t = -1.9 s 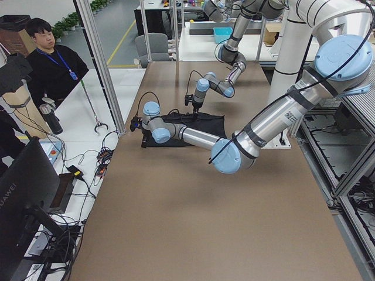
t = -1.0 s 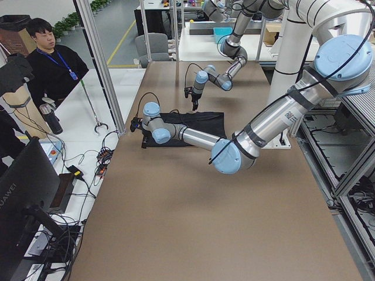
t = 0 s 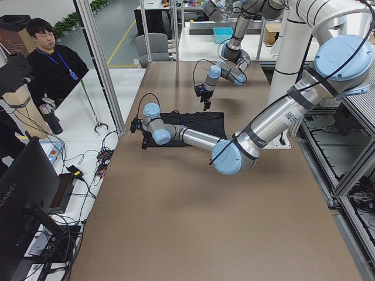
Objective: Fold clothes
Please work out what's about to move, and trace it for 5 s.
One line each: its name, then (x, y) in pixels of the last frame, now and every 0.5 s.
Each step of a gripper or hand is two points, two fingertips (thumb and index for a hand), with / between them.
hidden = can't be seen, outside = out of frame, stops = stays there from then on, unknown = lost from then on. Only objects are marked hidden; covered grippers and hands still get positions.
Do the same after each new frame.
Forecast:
right gripper: (204, 111)/(208, 109) (213, 114)/(217, 112) (221, 117)/(226, 115) (222, 117)/(226, 116) (222, 117)/(223, 116) (218, 115)/(219, 115) (217, 113)/(218, 112) (221, 111)/(222, 110) (217, 111)/(219, 110) (208, 114)/(212, 112) (203, 116)/(207, 114)

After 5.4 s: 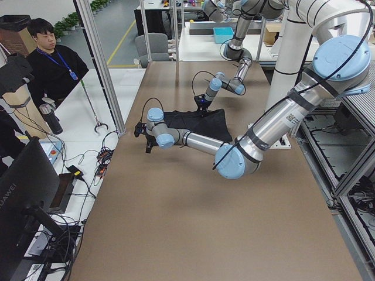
left gripper: (148, 153)/(149, 151) (148, 153)/(149, 151) (148, 153)/(149, 151) (148, 153)/(149, 151) (149, 153)/(149, 150) (149, 152)/(150, 150) (151, 152)/(151, 149) (153, 151)/(153, 149) (164, 150)/(164, 147) (177, 148)/(177, 145) (190, 146)/(190, 143)
right gripper: (200, 117)/(204, 115) (196, 113)/(200, 111) (192, 109)/(196, 107) (187, 109)/(191, 107) (182, 112)/(186, 110) (177, 115)/(181, 113) (174, 112)/(178, 110) (171, 107)/(176, 105) stops

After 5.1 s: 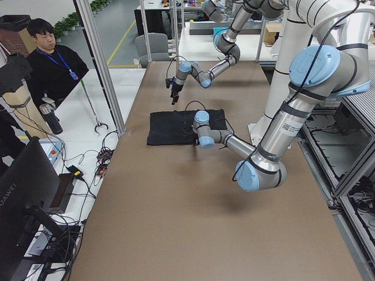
left gripper: (194, 146)/(194, 143) (194, 145)/(194, 144) (193, 149)/(193, 148) (194, 152)/(194, 150) (196, 153)/(195, 151) (197, 155)/(197, 152) (215, 154)/(213, 151) (228, 154)/(227, 151) (232, 157)/(230, 154) stops
right gripper: (172, 105)/(176, 102) (172, 105)/(176, 102) (173, 105)/(177, 103) (177, 107)/(180, 105) (182, 109)/(185, 107) (187, 112)/(190, 109) (200, 113)/(204, 112) (208, 113)/(214, 113) (208, 113)/(214, 113) stops

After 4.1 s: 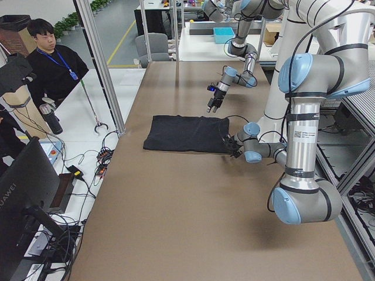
left gripper: (233, 157)/(231, 155) (232, 156)/(231, 153) (232, 155)/(230, 152) (231, 154)/(229, 152) (230, 153)/(229, 151) (229, 152)/(228, 150) (228, 151)/(227, 150) (228, 151)/(227, 150) (227, 151)/(227, 149) (228, 147)/(227, 146) (228, 143)/(228, 142)
right gripper: (207, 112)/(214, 112) (207, 112)/(213, 112) (207, 112)/(212, 111) (206, 113)/(210, 112) (204, 115)/(208, 114) (203, 117)/(206, 116) (204, 118)/(206, 117) (206, 119)/(208, 119) (208, 120)/(210, 120) (210, 118)/(211, 118) (211, 116)/(212, 116)

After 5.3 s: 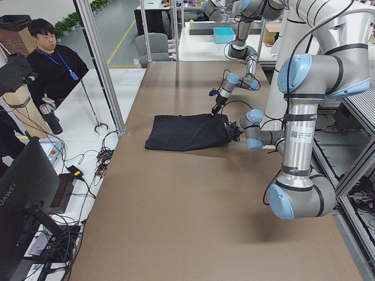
black garment: (188, 132) (194, 129) (199, 127) (195, 127) (192, 128) (189, 128) stops
left gripper: (229, 141)/(228, 140) (225, 130)/(225, 129) (221, 119)/(220, 118) (199, 118)/(199, 117) (179, 117)/(180, 116) (170, 119)/(172, 117) (161, 121)/(164, 118) (161, 121)/(164, 119) (162, 122)/(165, 120) (163, 124)/(166, 122) (165, 126)/(168, 124)
right gripper: (212, 115)/(213, 115) (219, 107)/(220, 107) (225, 101)/(226, 101) (215, 100)/(216, 100) (205, 100)/(206, 100) (196, 99)/(198, 99) (188, 98)/(190, 98) (197, 104)/(199, 104) (196, 111)/(198, 110) (191, 113)/(194, 113) (182, 110)/(185, 109)

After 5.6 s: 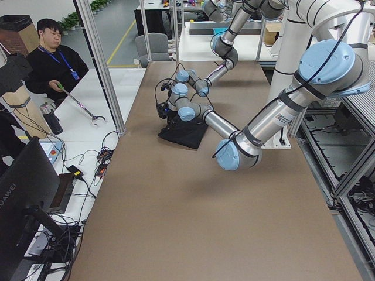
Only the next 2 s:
left gripper: (167, 129)/(169, 127) (151, 166)/(153, 163) (135, 202)/(136, 199) (121, 238)/(122, 235) (125, 271)/(126, 270)
right gripper: (171, 106)/(174, 104) (173, 89)/(176, 87) (175, 72)/(178, 71) (178, 56)/(181, 55) (189, 42)/(192, 42)
hand on the left: (61, 85)/(63, 90) (59, 89)/(60, 93) (56, 92)/(57, 97) (55, 95)/(55, 100) (55, 96)/(55, 100)

